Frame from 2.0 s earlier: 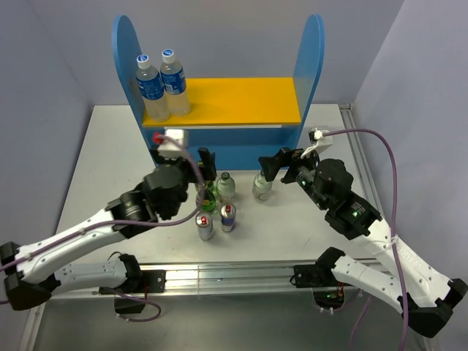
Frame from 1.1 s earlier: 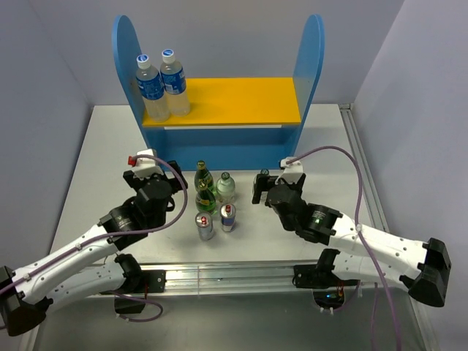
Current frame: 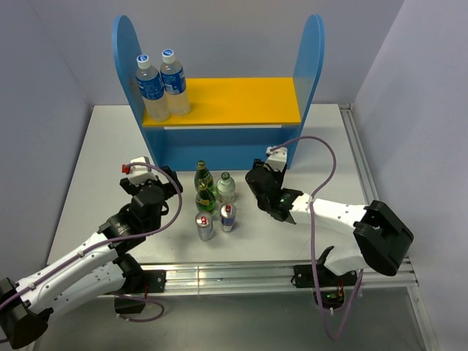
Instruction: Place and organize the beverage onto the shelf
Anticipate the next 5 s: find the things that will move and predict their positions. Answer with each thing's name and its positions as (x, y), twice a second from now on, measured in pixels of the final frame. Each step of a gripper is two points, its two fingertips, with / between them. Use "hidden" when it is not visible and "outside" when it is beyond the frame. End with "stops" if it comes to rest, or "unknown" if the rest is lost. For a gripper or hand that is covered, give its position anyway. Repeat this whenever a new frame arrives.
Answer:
clear glass bottle: hidden (262, 183) (265, 171) (262, 145) (255, 108) hidden (276, 93) (274, 89) (274, 88) hidden hidden
robot's right gripper: (258, 170)/(272, 172) (265, 163)/(271, 164) (271, 148)/(279, 149) (266, 120)/(275, 122) (262, 73)/(272, 75) (276, 60)/(285, 62) (283, 63)/(292, 65) (282, 57)/(291, 60) (270, 64)/(288, 69) (258, 76)/(286, 82) (253, 83)/(283, 89)

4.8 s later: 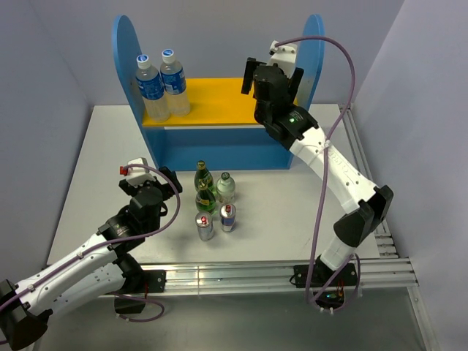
clear glass bottle: (226, 188) (226, 188) (226, 188) (226, 188) (226, 188) (230, 186) (234, 150) (241, 102) hidden hidden hidden
robot's right gripper: (254, 77)/(283, 83) (241, 131)/(271, 132) (220, 182)/(246, 177) (214, 179)/(238, 176) (222, 174)/(231, 173) (225, 172)/(232, 171) (230, 129)/(239, 129) (247, 70)/(258, 71) (242, 69)/(252, 69) (248, 67)/(257, 68) (248, 62)/(257, 63)

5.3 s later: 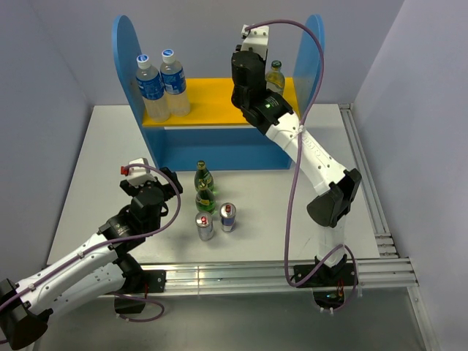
green glass bottle: (205, 197) (205, 197) (205, 197) (206, 197) (211, 197) (215, 197) (215, 197) (219, 196) (225, 194) (229, 193) (229, 193)
robot's left gripper: (148, 181)/(174, 173) (148, 181)/(174, 173) (148, 181)/(174, 173) (154, 182)/(180, 175) (179, 188)/(205, 188) (182, 180)/(208, 180) (173, 180)/(199, 177) (181, 181)/(206, 179) (188, 183)/(213, 182) (190, 180)/(214, 179) (192, 177)/(211, 175)
robot's right gripper: (247, 62)/(256, 63) (235, 71)/(259, 73) (235, 80)/(262, 83) (242, 133)/(270, 136) (252, 167)/(277, 169) (257, 170)/(282, 172) (261, 172)/(285, 174) (261, 174)/(286, 177) (263, 175)/(287, 178) (265, 176)/(289, 179) (267, 177)/(291, 180)

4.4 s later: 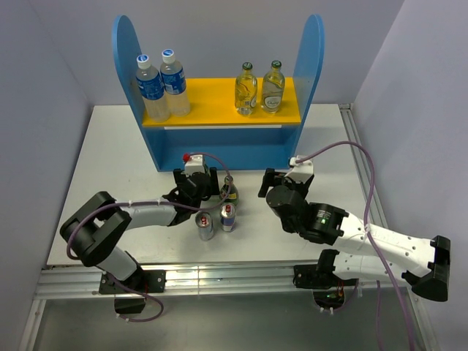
robot's left gripper: (190, 181)/(214, 180) (192, 177)/(211, 176) (187, 175)/(206, 173) (180, 171)/(199, 168) (176, 163)/(194, 160) (175, 156)/(193, 153) (175, 148)/(192, 144) (173, 151)/(190, 145) (169, 155)/(191, 148) (177, 161)/(200, 158) (182, 148)/(208, 146)

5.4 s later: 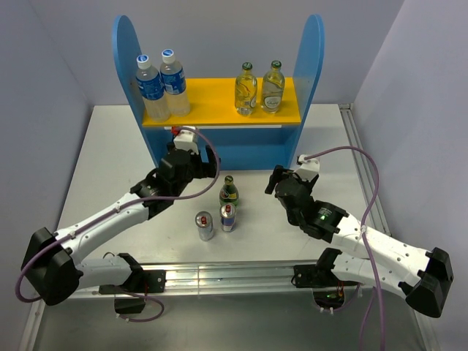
green glass bottle: (229, 193) (229, 193) (229, 193) (227, 191) (222, 187) (210, 172) (207, 164) (204, 154) (203, 150) (203, 149) (201, 146)
robot's left gripper: (194, 156)/(219, 159) (209, 168)/(232, 177) (216, 178)/(238, 186) (224, 175)/(230, 177) (217, 170)/(225, 172) (203, 157)/(210, 157) (198, 151)/(206, 151) (194, 142)/(202, 141) (193, 136)/(201, 135) (186, 135)/(206, 132) (184, 135)/(209, 132)

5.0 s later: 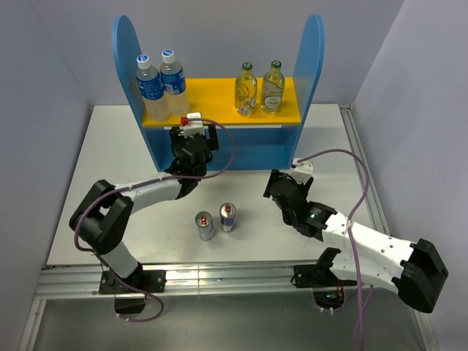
silver and blue can: (227, 217) (227, 217) (227, 217) (227, 217) (227, 215) (224, 211) (224, 211) (233, 203) hidden hidden hidden
robot's left gripper: (184, 134)/(209, 131) (188, 144)/(216, 142) (181, 184)/(210, 185) (184, 226)/(212, 228) (189, 227)/(215, 227) (192, 220)/(213, 219) (189, 217)/(205, 215) (191, 212)/(205, 210) (194, 210)/(209, 208) stops
robot's right gripper: (270, 181)/(292, 185) (267, 182)/(290, 185) (239, 212)/(261, 204) (235, 229)/(258, 220) (229, 225)/(252, 218) (220, 222)/(243, 214) (214, 216)/(235, 209) (222, 203)/(236, 201) (245, 176)/(260, 178) (258, 146)/(272, 150) (261, 144)/(277, 150)

